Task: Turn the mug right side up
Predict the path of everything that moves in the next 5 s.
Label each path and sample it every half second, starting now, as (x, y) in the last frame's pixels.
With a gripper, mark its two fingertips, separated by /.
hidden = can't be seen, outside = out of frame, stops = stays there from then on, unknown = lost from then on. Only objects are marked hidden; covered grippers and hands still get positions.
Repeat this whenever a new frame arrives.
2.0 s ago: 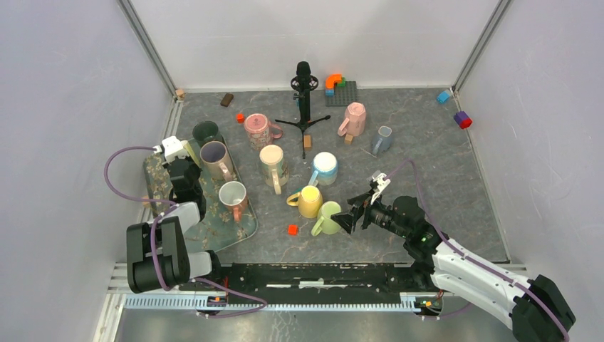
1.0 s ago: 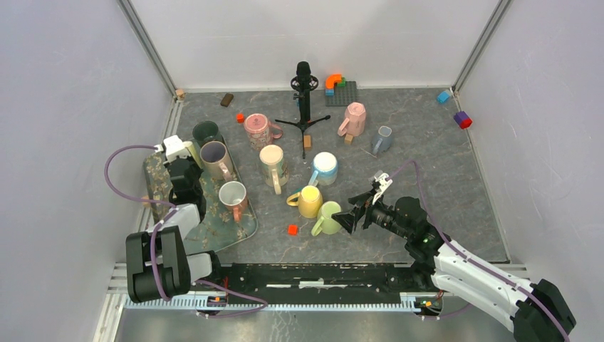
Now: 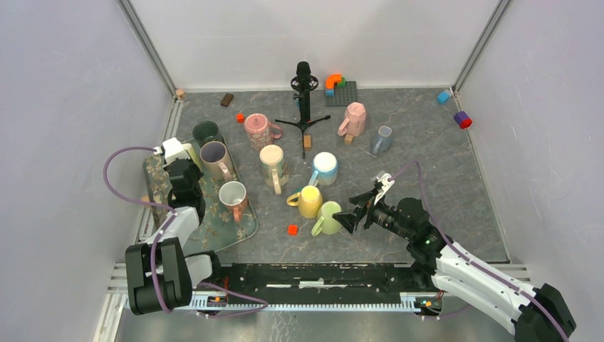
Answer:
robot's left gripper: (182, 163)/(187, 161) (183, 165)/(187, 163) (183, 168)/(189, 165) (185, 168)/(188, 166) (186, 169)/(190, 167) (188, 173)/(193, 171) (188, 176)/(194, 172) (181, 176)/(193, 169) (180, 177)/(204, 162) (220, 171)/(246, 165) (273, 180)/(300, 187)
robot's right gripper: (333, 215)/(347, 200) (333, 215)/(348, 201) (333, 215)/(348, 200) (334, 216)/(349, 201) (335, 215)/(349, 201) (335, 216)/(350, 202) (336, 216)/(350, 201) (335, 218)/(350, 204) (336, 210)/(353, 198) (347, 197)/(369, 189) (363, 166)/(391, 166)

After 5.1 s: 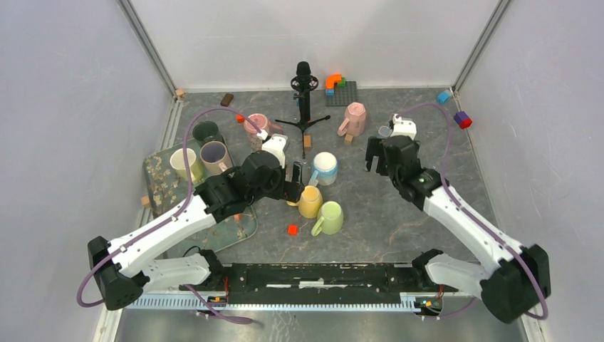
small grey-blue mug: (381, 141) (381, 141) (381, 141) (381, 141) (374, 138) (360, 133) (347, 128) (334, 126) (324, 126) (319, 126) (316, 128)
robot's left gripper: (276, 179)/(302, 186) (273, 182)/(298, 189) (273, 182)/(297, 190) (276, 185)/(300, 192) (280, 185)/(303, 191) (298, 182)/(315, 182) (320, 169)/(329, 161) (326, 156)/(330, 150) (326, 150)/(327, 145) (327, 150)/(327, 147) (323, 151)/(323, 149)
robot's right gripper: (368, 158)/(396, 160) (368, 138)/(389, 144) (378, 139)/(392, 145) (376, 141)/(387, 146) (382, 144)/(382, 144) (374, 137)/(375, 137) (354, 137)/(354, 138) (334, 138)/(334, 138) (327, 140)/(327, 140) (322, 139)/(322, 140) (320, 141)/(320, 141)

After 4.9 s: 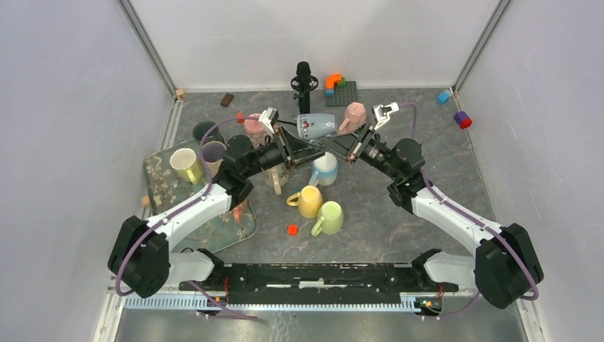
small grey-blue mug: (316, 128) (289, 125) (242, 120) (195, 118) (154, 130) (138, 140) hidden (152, 160) (154, 163) hidden hidden
robot's left gripper: (324, 151)/(324, 149) (312, 151)/(313, 150) (271, 141)/(274, 140) (210, 139)/(213, 137) (168, 145)/(171, 143) (154, 163)/(156, 160) (161, 166)/(163, 164) (165, 176)/(168, 174) (166, 173)/(168, 170) (166, 175)/(168, 172) (166, 181)/(168, 179)
robot's right gripper: (320, 141)/(320, 141) (318, 146)/(324, 148) (327, 152)/(342, 149) (335, 160)/(353, 154) (336, 171)/(355, 164) (336, 175)/(355, 166) (335, 178)/(353, 169) stops

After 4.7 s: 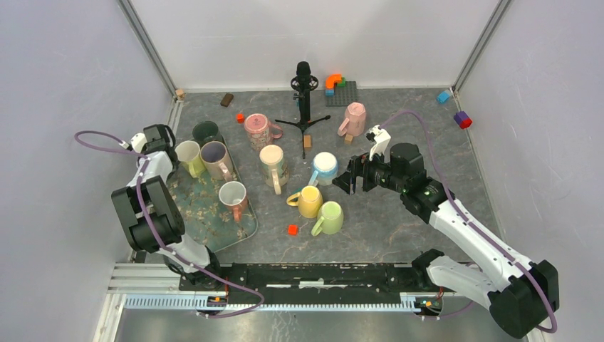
robot's left gripper: (164, 177)/(166, 175) (167, 182)/(169, 179) (165, 183)/(170, 176) (161, 185)/(172, 173) (150, 184)/(167, 164) (171, 151)/(193, 132) (242, 155)/(270, 151) (273, 188)/(300, 196) (259, 192)/(284, 201) stops
robot's right gripper: (333, 180)/(351, 171) (334, 180)/(352, 170) (334, 182)/(352, 173) (334, 182)/(352, 173) (334, 182)/(352, 173) (336, 180)/(356, 171) (346, 171)/(370, 167) (341, 135)/(367, 138) (341, 112)/(365, 119) (344, 115)/(366, 123) (353, 126)/(374, 135)

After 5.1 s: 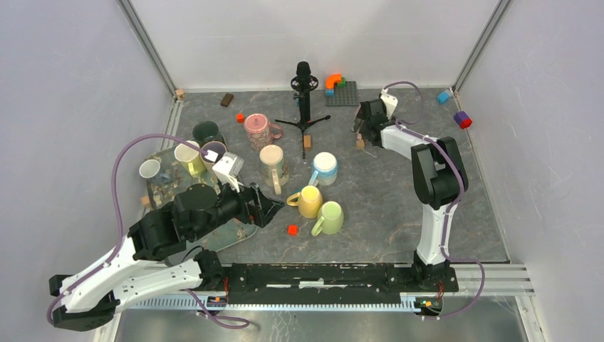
faceted light pink mug: (367, 122) (370, 120) (370, 119) (371, 118) (372, 128) (377, 142) (379, 149) (380, 148) (381, 149) (382, 145) (376, 131)
robot's left gripper: (260, 192)/(283, 202) (261, 192)/(284, 202) (262, 194)/(285, 204) (264, 196)/(287, 205) (272, 196)/(294, 201) (281, 196)/(302, 202) (285, 199)/(306, 204) (287, 199)/(308, 205) (289, 199)/(309, 204) (294, 200)/(315, 205) (300, 200)/(322, 205)
robot's right gripper: (360, 127)/(380, 136) (365, 125)/(378, 128) (367, 125)/(375, 127) (371, 125)/(372, 125) (370, 135)/(372, 135) (377, 153)/(380, 153) (379, 157)/(389, 157) (381, 155)/(390, 155) (382, 158)/(387, 158) (385, 157)/(389, 157) (382, 140)/(386, 140)

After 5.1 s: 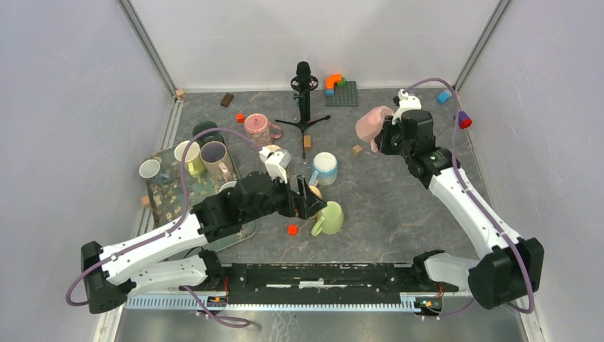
faceted light pink mug: (374, 126) (342, 125) (326, 123) (315, 123) (311, 123) (311, 126) (310, 128) (308, 132) (309, 134) (302, 132) (293, 128)
robot's left gripper: (304, 197)/(325, 202) (325, 172)/(340, 174) (323, 164)/(332, 162) (325, 155)/(328, 154) (325, 153)/(326, 152) (324, 155)/(324, 155) (321, 157)/(322, 157) (317, 161)/(318, 160) (316, 160)/(317, 160) (310, 158)/(311, 158) (296, 154)/(298, 153)
robot's right gripper: (376, 139)/(380, 139) (345, 140)/(348, 140) (330, 137)/(333, 137) (319, 142)/(321, 141) (314, 141)/(316, 141) (313, 145)/(314, 144) (312, 147)/(313, 147) (310, 152)/(311, 152) (308, 152)/(309, 152) (303, 151)/(307, 150) (294, 147)/(305, 144)

